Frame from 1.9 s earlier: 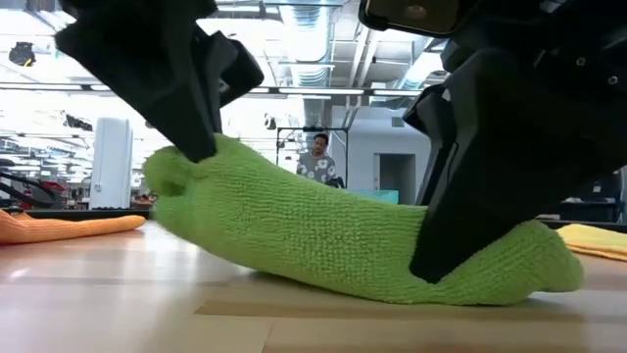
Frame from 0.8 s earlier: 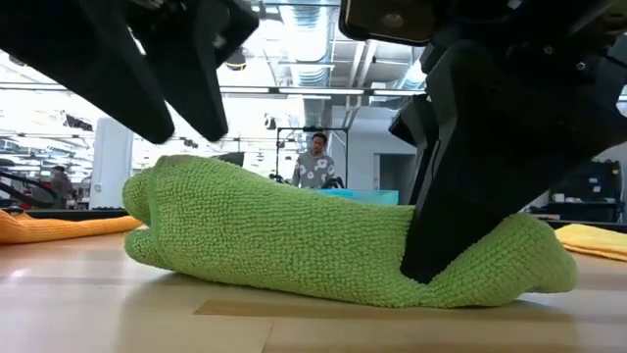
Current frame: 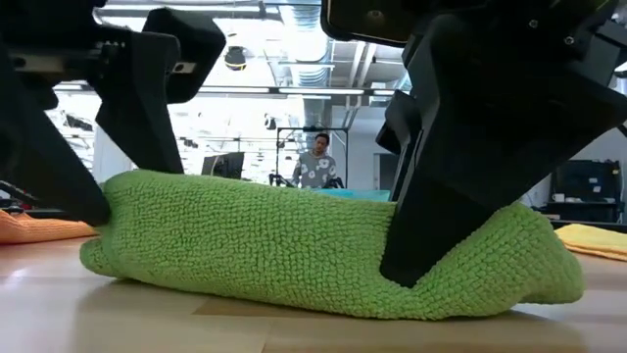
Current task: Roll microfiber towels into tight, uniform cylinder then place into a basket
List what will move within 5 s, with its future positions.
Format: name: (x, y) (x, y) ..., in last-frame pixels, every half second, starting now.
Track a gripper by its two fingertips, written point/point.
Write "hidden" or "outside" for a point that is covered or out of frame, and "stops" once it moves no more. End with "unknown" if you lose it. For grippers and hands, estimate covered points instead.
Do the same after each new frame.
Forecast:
green microfiber towel: (331, 248) (343, 251) (323, 237) (325, 243) (331, 248) (338, 253) (345, 258) (358, 267) (309, 245) (250, 251) (215, 248)
robot's left gripper: (181, 196)/(115, 222) (195, 229)/(145, 256) (178, 137)/(117, 157) (169, 78)/(101, 97) (202, 180)/(135, 214) (204, 263)/(139, 295) (191, 285)/(144, 307) (136, 315)/(124, 318) (101, 316)/(93, 315) (42, 289)/(36, 283) (10, 254)/(6, 247)
robot's right gripper: (409, 312)/(404, 309) (413, 314)/(408, 312) (415, 315)/(410, 312) (421, 318)/(413, 315) (416, 317)/(410, 314) (420, 318)/(413, 316) (428, 323)/(417, 320) (456, 326)/(409, 319) (502, 185)/(467, 191) (527, 63)/(464, 80) (511, 86)/(425, 101)

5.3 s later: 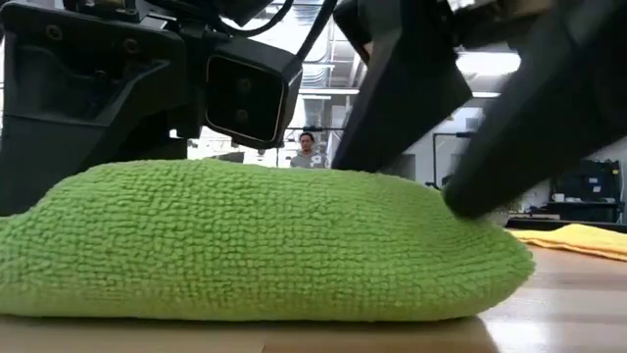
green microfiber towel: (220, 245) (225, 244) (206, 250) (211, 251) (217, 252) (224, 253) (230, 254) (218, 259) (193, 265) (172, 265) (157, 265)
robot's left gripper: (22, 245)/(17, 237) (28, 240)/(23, 231) (34, 237)/(29, 228) (37, 232)/(32, 223) (33, 232)/(28, 223) (9, 237)/(1, 228) (32, 248)/(25, 240) (46, 254)/(39, 246) (12, 263)/outside (15, 281)/outside (20, 288)/outside
robot's right gripper: (471, 209)/(345, 176) (436, 204)/(328, 174) (477, 295)/(352, 234) (485, 322)/(371, 269) (509, 184)/(423, 182) (463, 186)/(416, 184) (526, 166)/(370, 178) (455, 340)/(346, 284) outside/(326, 320) outside/(314, 351) outside

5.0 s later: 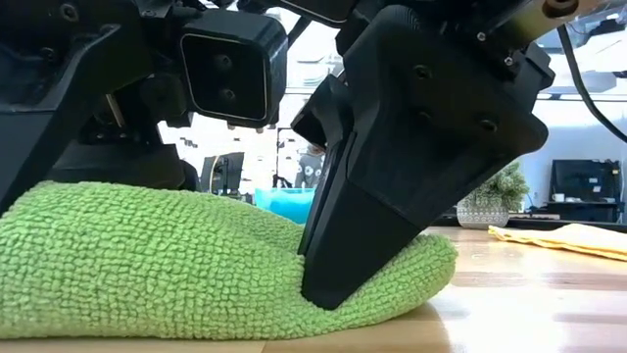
green microfiber towel: (157, 265) (157, 266) (157, 266) (157, 251) (154, 239) (185, 226) (230, 215) (265, 204) (268, 211) stops
robot's left gripper: (20, 288)/outside (58, 289)/(18, 260) (84, 294)/(16, 245) (152, 207)/(120, 190) (100, 122)/(57, 101) (97, 179)/(71, 182) (137, 94)/(135, 93) (146, 77)/(152, 76) (117, 131)/(124, 130) (122, 128)/(127, 126) (123, 127)/(127, 126)
robot's right gripper: outside outside outside outside outside (285, 267)/(285, 267) (294, 231)/(294, 231) (302, 183)/(302, 183) (311, 195)/(311, 195) (299, 206)/(299, 206) (291, 202)/(294, 202)

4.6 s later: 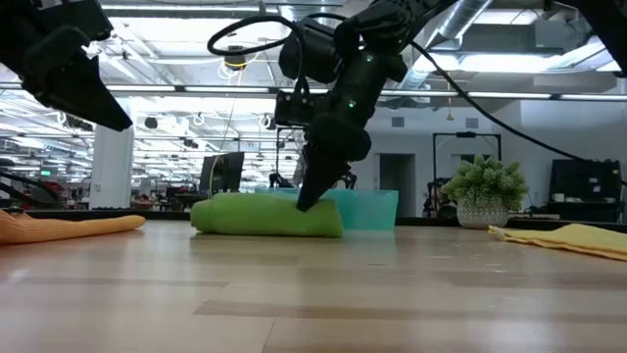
green microfiber towel: (266, 215) (264, 215) (262, 215) (260, 216) (260, 216) (265, 217) (262, 218) (264, 208) (279, 171) (299, 168) (318, 164)
robot's left gripper: (123, 128)/(128, 126) (123, 127)/(127, 126) (123, 127)/(127, 127) (123, 127)/(126, 127) (121, 129)/(123, 129) (121, 128)/(123, 127) (121, 128)/(123, 127) (121, 128)/(123, 127) (119, 130)/(121, 129) (120, 129)/(121, 128) (136, 118)/(143, 116)
robot's right gripper: (298, 206)/(298, 205) (292, 202)/(295, 202) (288, 207)/(292, 207) (286, 185)/(289, 186) (246, 164)/(252, 165) (242, 193)/(249, 192) (250, 231)/(256, 228) (252, 226)/(253, 225) (272, 160)/(272, 159) (308, 133)/(308, 132) (319, 150)/(319, 149)

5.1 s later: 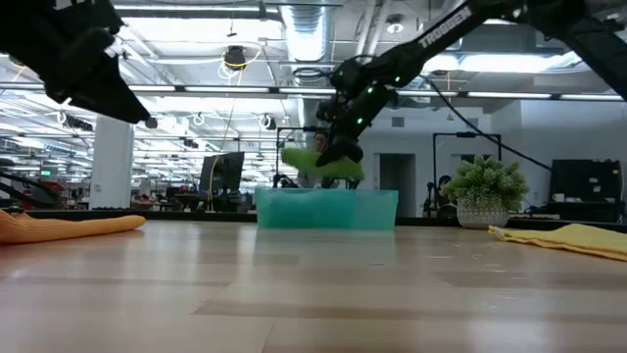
green microfiber towel: (322, 164) (313, 196) (313, 201) stops
orange microfiber towel: (44, 227) (44, 227) (44, 227) (44, 227) (44, 227) (44, 227) (44, 227) (44, 227) (47, 228) (77, 234) (98, 237)
robot's left gripper: (137, 120)/(146, 118) (138, 131)/(148, 132) (139, 131)/(148, 132) (138, 132)/(147, 133) (136, 135)/(144, 136) (135, 137)/(144, 137) (121, 146)/(126, 137) (70, 188)/(78, 184) (37, 228)/(53, 230) (143, 234)/(162, 227) (199, 168)/(206, 149)
robot's right gripper: (317, 161)/(316, 160) (308, 196)/(307, 195) (307, 195)/(305, 192) (304, 191)/(301, 184) (306, 172)/(304, 168) (363, 137)/(362, 139) (374, 100)/(373, 100) (376, 109)/(376, 110) (395, 138)/(394, 138) (406, 124)/(406, 124) (402, 121)/(402, 121)

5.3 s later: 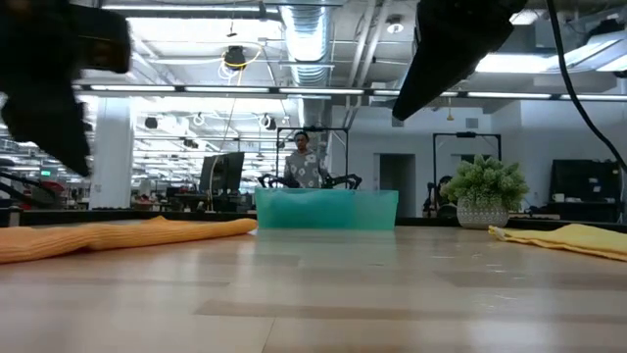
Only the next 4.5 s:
orange microfiber towel: (98, 237) (98, 239) (101, 248) (103, 255) (103, 255) (117, 263) (133, 275) (127, 268) (125, 246) (123, 225)
robot's left gripper: (90, 174)/(89, 156) outside (134, 243)/(141, 232) (154, 166)/(148, 150) (117, 201)/(101, 204) (153, 256)/(138, 254) (171, 253)/(156, 245) (172, 245)/(158, 241) (159, 249)/(143, 251) (166, 184)/(160, 190)
robot's right gripper: (398, 116)/(398, 117) (394, 113)/(394, 114) (384, 107)/(385, 108) (376, 96)/(376, 99) outside (190, 83)/(188, 89) (284, 255)/(225, 200) (228, 334)/(205, 272) (229, 342)/(228, 339) (209, 304)/(209, 304)

